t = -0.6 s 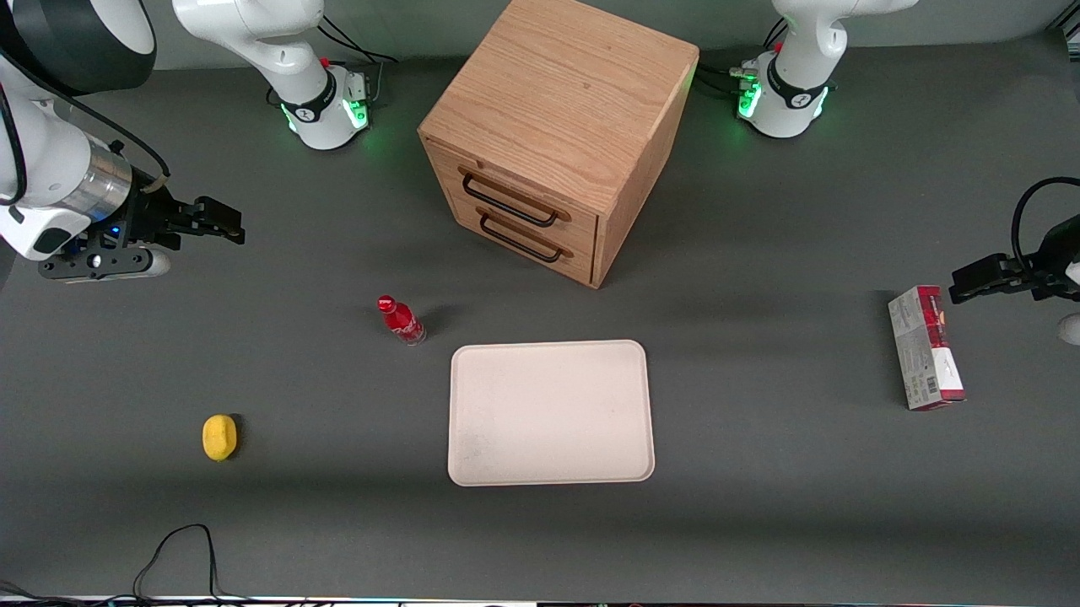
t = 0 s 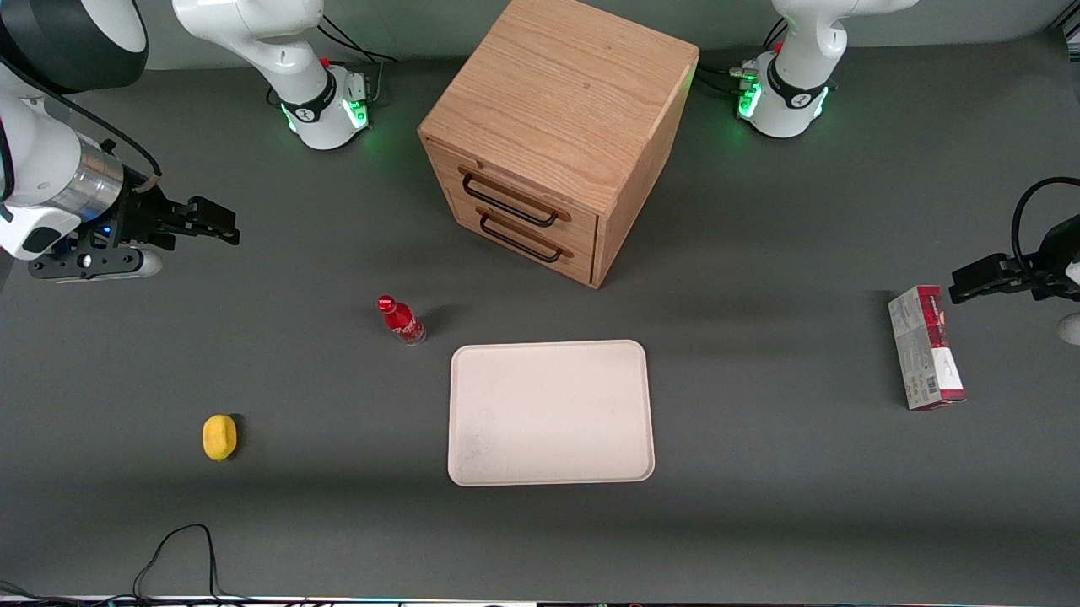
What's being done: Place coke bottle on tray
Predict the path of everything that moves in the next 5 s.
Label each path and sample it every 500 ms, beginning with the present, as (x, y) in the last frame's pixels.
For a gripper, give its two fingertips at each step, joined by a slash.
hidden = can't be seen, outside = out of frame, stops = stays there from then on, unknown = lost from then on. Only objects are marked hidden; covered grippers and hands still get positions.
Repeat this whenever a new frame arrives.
red coke bottle: (402, 320) (402, 320) (402, 320) (402, 320) (402, 320) (402, 320) (402, 320) (402, 320) (402, 320) (396, 320) (350, 316)
gripper: (177, 244)/(236, 239) (175, 241)/(234, 236) (222, 248)/(283, 246) (289, 246)/(352, 246) (317, 290)/(375, 294) (353, 306)/(405, 310) (363, 300)/(411, 303) (364, 303)/(410, 305) (377, 305)/(401, 305) (380, 304)/(395, 305) (307, 289)/(326, 291)

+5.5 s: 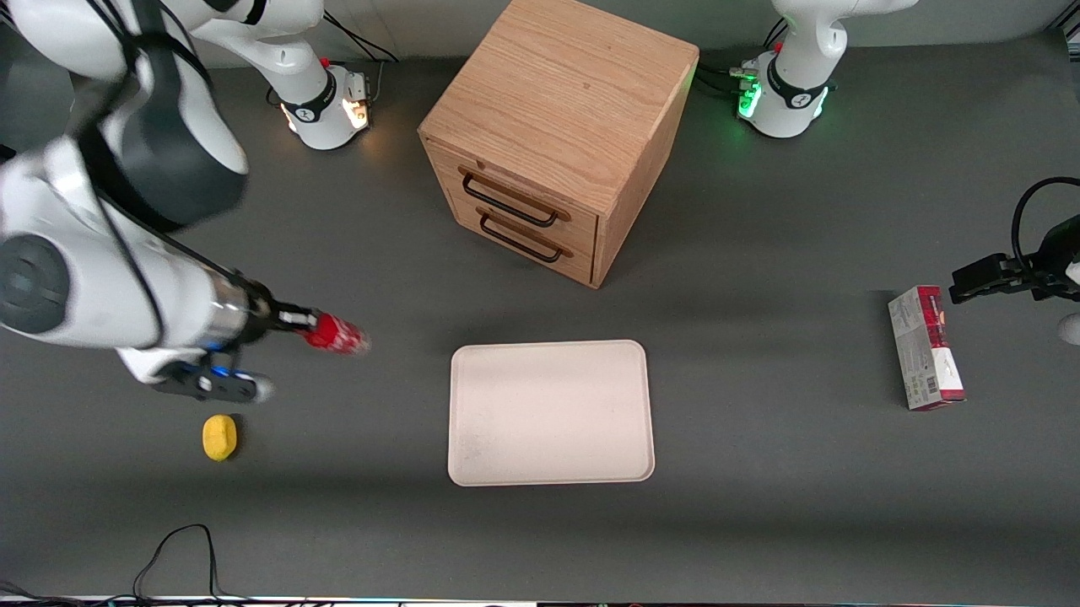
red coke bottle: (332, 332) (389, 385) (445, 437) (459, 446) (464, 445) stops
gripper: (299, 319)/(318, 321) (418, 395)/(434, 402) (434, 421)/(449, 429) (450, 421)/(465, 429) (449, 422)/(465, 430) (432, 415)/(477, 436) (431, 415)/(477, 436) (431, 415)/(477, 436) (422, 400)/(469, 421) (344, 347)/(400, 353) (220, 264)/(280, 259)

